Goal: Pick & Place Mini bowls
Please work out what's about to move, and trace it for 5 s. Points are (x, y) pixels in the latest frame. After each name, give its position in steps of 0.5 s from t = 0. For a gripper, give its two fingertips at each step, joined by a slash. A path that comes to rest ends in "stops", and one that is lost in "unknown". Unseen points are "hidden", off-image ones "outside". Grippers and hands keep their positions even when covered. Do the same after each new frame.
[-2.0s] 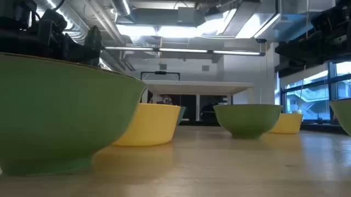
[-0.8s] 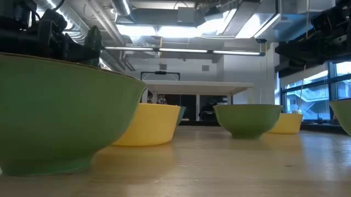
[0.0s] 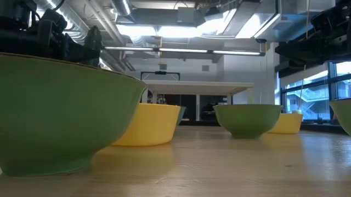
yellow plastic bowl: (284, 123) (284, 123) (284, 123) (284, 123) (284, 123) (282, 117) (273, 89) (264, 60) (235, 68) (223, 78) (225, 79)
robot's left gripper: (99, 56)/(99, 55) (99, 56)/(99, 55) (100, 39)/(100, 38) (95, 18)/(95, 18) (104, 25)/(104, 25) (117, 41)/(118, 41) (117, 41)/(119, 41) (117, 42)/(119, 41) (123, 42)/(125, 41) (124, 52)/(125, 51) (122, 55)/(123, 54)
robot's right gripper: (277, 53)/(276, 53) (284, 47)/(282, 49) (279, 77)/(279, 78) (280, 82)/(283, 83) (275, 101)/(281, 100) (280, 116)/(285, 116) (282, 122)/(284, 122) (275, 73)/(275, 73) (238, 61)/(238, 62) (232, 77)/(233, 77) (232, 65)/(237, 66)

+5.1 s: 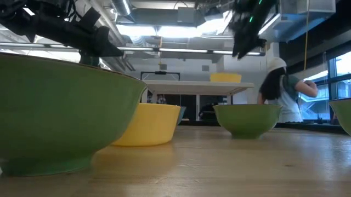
green bowl with patterned interior: (248, 120) (248, 120) (248, 120) (248, 120) (249, 120) (253, 118) (223, 88) (212, 70) (209, 63) (203, 60) (197, 58)
robot's left gripper: (121, 55)/(123, 54) (121, 55)/(123, 54) (123, 51)/(125, 50) (124, 48)/(125, 47) (122, 46)/(124, 45) (123, 47)/(125, 44) (154, 55)/(157, 51) (190, 53)/(198, 54) (186, 29)/(193, 29) (189, 52)/(195, 53) (187, 52)/(187, 52)
robot's right gripper: (234, 54)/(239, 56) (268, 28)/(267, 38) (308, 9)/(289, 31) (250, 81)/(250, 82) (253, 110)/(255, 109) (256, 120)/(256, 120) (228, 80)/(228, 80) (219, 62)/(219, 62) (219, 57)/(220, 57) (214, 54)/(215, 54) (212, 50)/(213, 50)

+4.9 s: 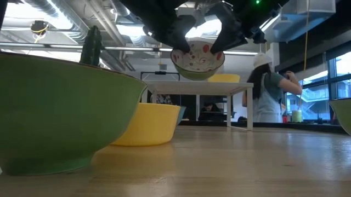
green bowl with patterned interior: (197, 60) (195, 48) (174, 72) (174, 79) stops
green bowl with patterned interior: (344, 116) (344, 116) (344, 116) (344, 116) (344, 116) (344, 116) (344, 115) (344, 112) (331, 103) (298, 90) (272, 80)
robot's left gripper: (187, 52)/(187, 52) (186, 41)/(187, 41) (165, 69)/(165, 68) (164, 79)/(165, 78) (164, 66)/(170, 64) (195, 33)/(200, 31) (192, 41)/(198, 40) (190, 54)/(197, 52) (203, 59)/(210, 54) (221, 67)/(228, 60) (235, 45)/(242, 39)
robot's right gripper: (212, 50)/(213, 51) (222, 28)/(228, 32) (242, 39)/(247, 45) (242, 34)/(244, 44) (260, 52)/(258, 59) outside outside outside outside (300, 79)/(300, 80) (271, 73)/(271, 74)

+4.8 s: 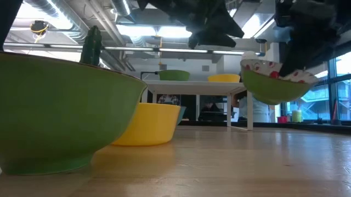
green bowl with patterned interior: (278, 82) (262, 79) (246, 76) (217, 42) (187, 42) (176, 64) (173, 73) stops
robot's left gripper: (235, 44)/(242, 35) (237, 62)/(245, 58) (228, 65)/(228, 65) (212, 42)/(212, 42) (166, 39)/(166, 39) (166, 65)/(166, 65) (162, 68)/(164, 67) (156, 46)/(161, 44) (131, 29)/(131, 25) (100, 45)/(90, 30) (60, 83)/(38, 62)
robot's right gripper: (281, 75)/(281, 75) (258, 68)/(259, 69) (253, 64)/(254, 65) (255, 46)/(257, 51) (254, 32)/(258, 40) (255, 40)/(259, 46) (256, 40)/(259, 47) (257, 42)/(259, 48) (257, 57)/(255, 62) (251, 56)/(248, 63) (248, 52)/(246, 60)

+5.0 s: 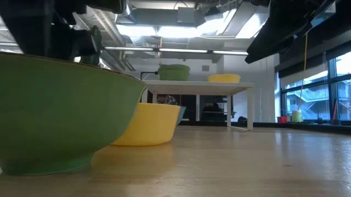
green bowl with patterned interior: (59, 113) (49, 97) (38, 81) (83, 43) (165, 7) (172, 36) (172, 58) (173, 65) (174, 68) stops
robot's left gripper: (60, 83)/(38, 62) (72, 88)/(61, 74) (49, 123)/(37, 120) (73, 36)/(73, 35) (151, 4)/(152, 3) (162, 55)/(162, 54) (160, 66)/(161, 65) (159, 68)/(162, 66) (161, 38)/(166, 35) (159, 37)/(162, 35) (147, 41)/(150, 40)
robot's right gripper: (248, 52)/(246, 60) (248, 52)/(246, 60) (247, 51)/(245, 59) (241, 52)/(240, 58) (239, 51)/(238, 57) (243, 56)/(241, 61) (233, 66)/(234, 68) (230, 69)/(231, 71) (224, 67)/(225, 67) (182, 95)/(177, 91) (169, 127)/(164, 121)

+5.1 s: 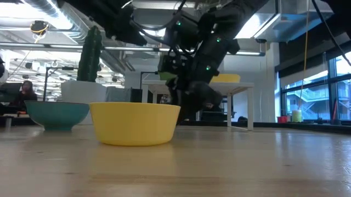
teal bowl: hidden (178, 85) (194, 59) (196, 68) (201, 71) (202, 73) stops
robot's left gripper: (143, 45)/(146, 44) (141, 42)/(144, 42) (139, 44)/(142, 45) (139, 44)/(142, 45) (138, 44)/(142, 45) (138, 45)/(142, 45) (121, 68)/(123, 68) (119, 63)/(120, 60) (76, 94)/(74, 92) (69, 94)/(66, 96) (57, 117)/(53, 120)
robot's right gripper: (169, 128)/(165, 124) (181, 83)/(181, 83) (193, 62)/(193, 62) (195, 68)/(195, 68) (208, 73)/(207, 72) (205, 73)/(204, 72) (200, 49)/(200, 49) (208, 37)/(207, 37) (222, 36)/(221, 37) (221, 32)/(220, 34) (222, 30)/(220, 33)

